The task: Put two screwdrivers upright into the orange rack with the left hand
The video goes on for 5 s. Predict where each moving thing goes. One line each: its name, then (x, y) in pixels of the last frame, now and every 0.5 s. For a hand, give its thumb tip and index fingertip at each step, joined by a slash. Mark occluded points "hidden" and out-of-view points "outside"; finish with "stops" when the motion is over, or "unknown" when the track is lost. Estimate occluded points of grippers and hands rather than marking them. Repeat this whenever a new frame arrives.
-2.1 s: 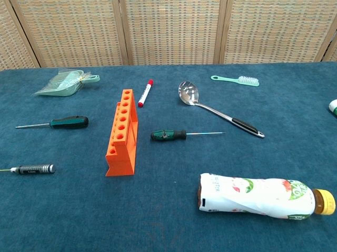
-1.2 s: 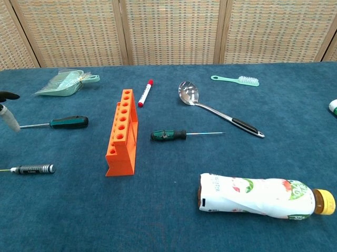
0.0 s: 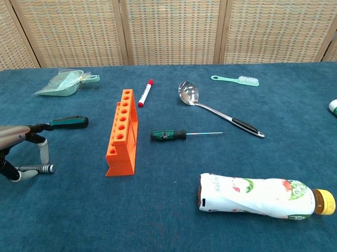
black and silver screwdriver: (28, 170) (29, 171) (31, 153) (37, 65) (80, 43) (105, 65) (113, 76) (117, 84) (120, 94) (120, 112) (119, 124)
left robot hand: (37, 172)/(45, 163) (40, 176)/(47, 166) (42, 153)/(48, 142) (33, 47)/(43, 37) (74, 13)/(86, 7) (104, 41)/(114, 35) (115, 56)/(124, 50) (120, 65)/(127, 59) (123, 74)/(130, 68) (122, 94)/(129, 88) (120, 109)/(126, 101)

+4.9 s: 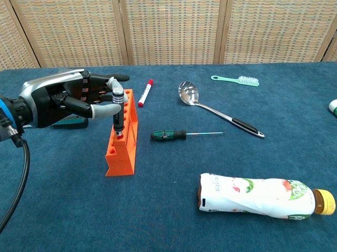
black and silver screwdriver: (119, 123) (120, 127) (120, 129) (120, 128) (120, 128) (120, 128) (120, 128) (120, 128) (116, 129) stops
left robot hand: (120, 108)/(126, 100) (122, 112)/(128, 104) (122, 115)/(128, 108) (106, 101)/(127, 66) (84, 64)/(119, 50) (78, 43)/(125, 74) (84, 59)/(124, 93) (85, 60)/(123, 95) (78, 61)/(110, 100) (68, 71)/(98, 90) (59, 101)/(88, 47)

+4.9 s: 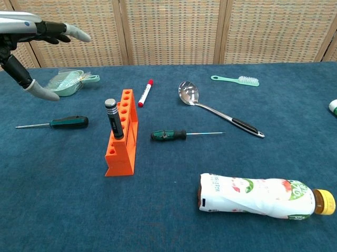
large teal and black screwdriver: (57, 123) (57, 123) (57, 123) (57, 123) (57, 123) (56, 121) (62, 86) (61, 41) (95, 37) (111, 45) (112, 47)
left robot hand: (58, 98)/(90, 40) (61, 113)/(80, 77) (66, 125)/(76, 103) (71, 128)/(77, 113) (74, 128)/(78, 116) (74, 124)/(76, 112) (64, 82)/(63, 63) (55, 24)/(54, 11) (90, 14)/(89, 0) (109, 23)/(107, 2) (112, 27)/(109, 5)

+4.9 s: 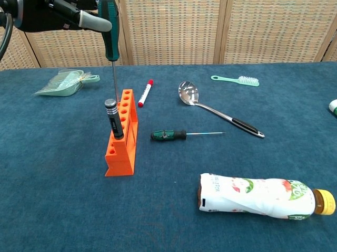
large teal and black screwdriver: (112, 47) (116, 49) (118, 63) (120, 83) (121, 92) stops
left robot hand: (111, 26)/(108, 4) (115, 29)/(112, 7) (118, 45)/(115, 24) (119, 66)/(117, 47) (119, 78)/(117, 59) (118, 83)/(117, 63) (108, 75)/(115, 49) (80, 38)/(108, 26) (68, 14)/(112, 21) (92, 29)/(130, 43) (101, 36)/(138, 55)

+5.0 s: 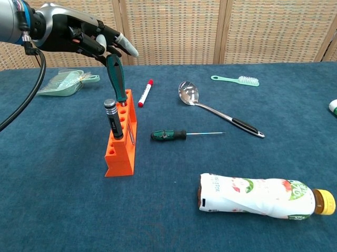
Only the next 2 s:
left robot hand: (101, 36)/(138, 55) (101, 40)/(138, 61) (94, 32)/(134, 51) outside outside

